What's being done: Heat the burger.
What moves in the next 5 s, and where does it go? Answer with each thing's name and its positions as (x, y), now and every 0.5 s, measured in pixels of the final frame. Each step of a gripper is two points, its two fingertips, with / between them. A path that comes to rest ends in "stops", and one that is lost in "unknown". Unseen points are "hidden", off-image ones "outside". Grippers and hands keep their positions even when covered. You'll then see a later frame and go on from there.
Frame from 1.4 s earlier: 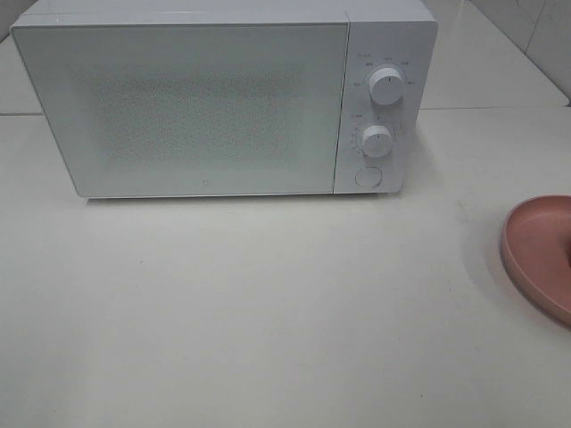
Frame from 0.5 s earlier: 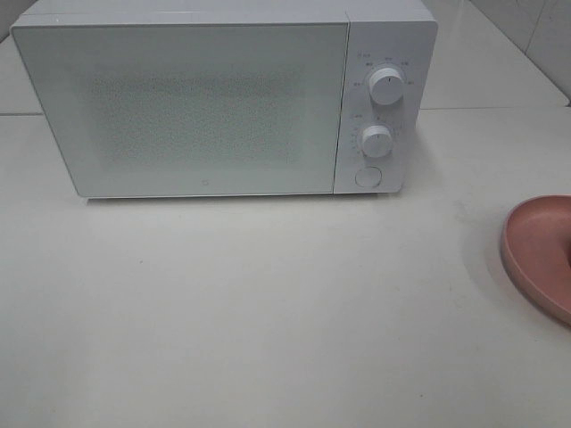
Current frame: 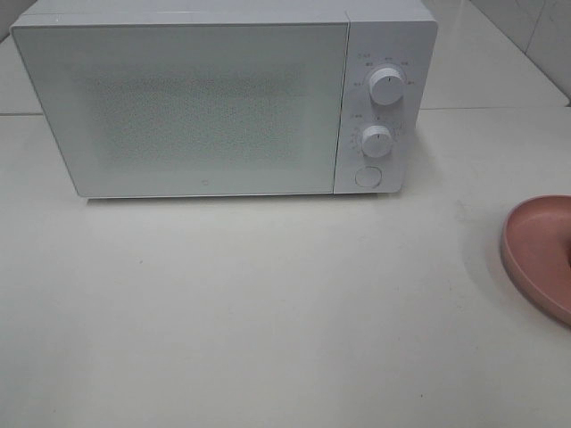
black robot gripper: outside outside outside outside outside (502, 71)/(508, 68) (460, 101)/(467, 98) (439, 119)/(446, 115) (398, 175)/(404, 172) (394, 192)/(401, 189) (408, 205)/(412, 210)

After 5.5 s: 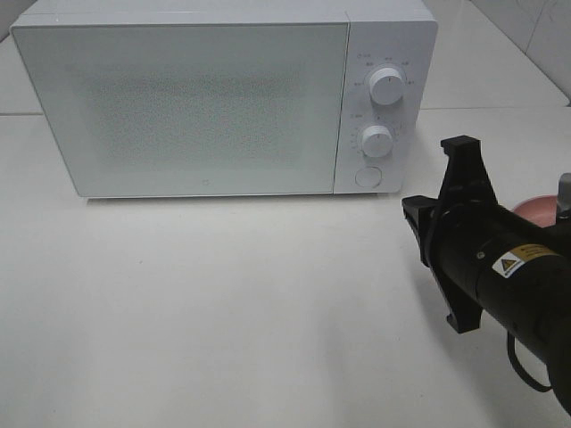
white microwave door: (191, 111) (191, 111) (191, 111) (191, 111) (191, 111) (191, 111) (191, 111) (191, 111) (191, 111) (189, 119) (145, 155)
black robot gripper: (406, 202)/(408, 209) (398, 216)/(400, 223) (391, 200)/(392, 207) (381, 182)/(382, 188) (371, 177)/(372, 183) (366, 178)/(367, 184) (366, 176)/(366, 182) stops

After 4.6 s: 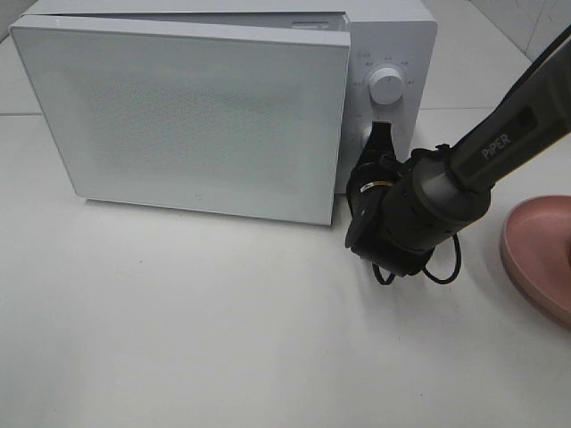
white microwave door: (189, 121) (134, 164) (79, 206) (48, 227) stops
black robot gripper: (362, 174)/(363, 180) (362, 174)/(363, 180) (362, 174)/(363, 180) (366, 171)/(367, 177) (373, 172)/(375, 178) (389, 190)/(393, 195) (426, 211)/(432, 213) (463, 232)/(471, 231) (514, 240)/(539, 236) (501, 244)/(569, 238) (485, 266)/(569, 257)

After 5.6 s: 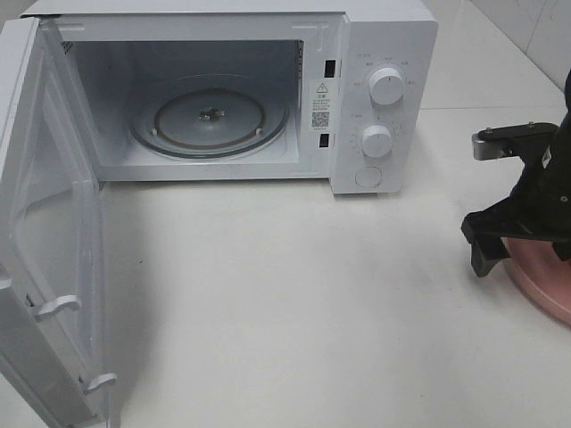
pink plate: (569, 263) (569, 263) (569, 263) (569, 262) (569, 260) (569, 256) (569, 250) (569, 244) (569, 241) stops
black robot gripper: (481, 275)/(566, 260) (475, 286)/(551, 271) (482, 296)/(540, 283) (511, 287)/(528, 278) (514, 285)/(529, 276) (524, 288)/(538, 277) (537, 292)/(549, 280) (550, 297)/(560, 283) (562, 298)/(567, 282) (569, 295)/(569, 276) (569, 285)/(569, 265)

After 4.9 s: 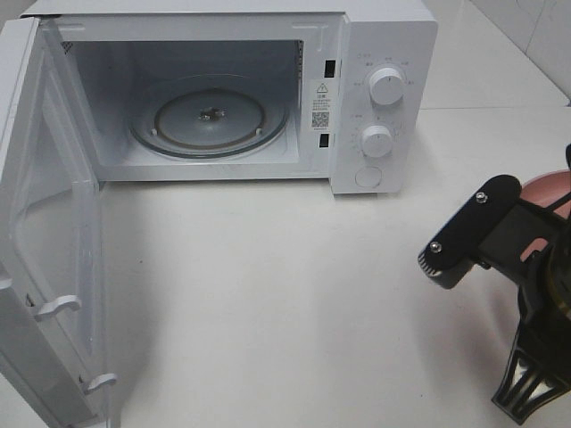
pink plate: (569, 239) (554, 240) (537, 242) (491, 236) (441, 239) (373, 246) (354, 237) (349, 222) (327, 220) (284, 231) (253, 200)
burger with lettuce: hidden hidden (555, 217) (514, 205) (450, 202) (372, 197) (349, 185) (342, 172) (319, 169) (277, 183) (249, 156)
black robot gripper: (569, 285)/(569, 266) (562, 284)/(564, 263) (553, 282)/(558, 261) (521, 278)/(527, 256) (478, 282)/(482, 261) (434, 290)/(433, 269) (420, 278)/(418, 258) (415, 260)/(412, 242) (396, 256)/(393, 238) (356, 263)/(353, 246) (313, 230)/(309, 214)

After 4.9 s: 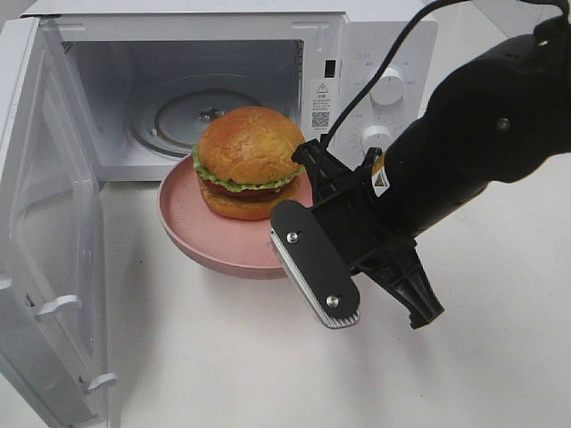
pink plate: (254, 208) (247, 169) (222, 160) (213, 151) (214, 143) (204, 135) (194, 127) (185, 119) stops
burger with lettuce: (251, 163) (244, 128) (223, 119) (213, 113) (210, 107) (201, 99) (192, 92) (183, 84) (185, 87) stops
black robot gripper: (318, 236)/(314, 220) (293, 203)/(289, 189) (262, 194)/(259, 181) (244, 186)/(242, 173) (235, 177)/(233, 166) (222, 170)/(221, 159) (210, 163)/(208, 153) (197, 156)/(196, 146) (198, 157)/(196, 133) (204, 166)/(199, 113) (235, 190)/(227, 100)

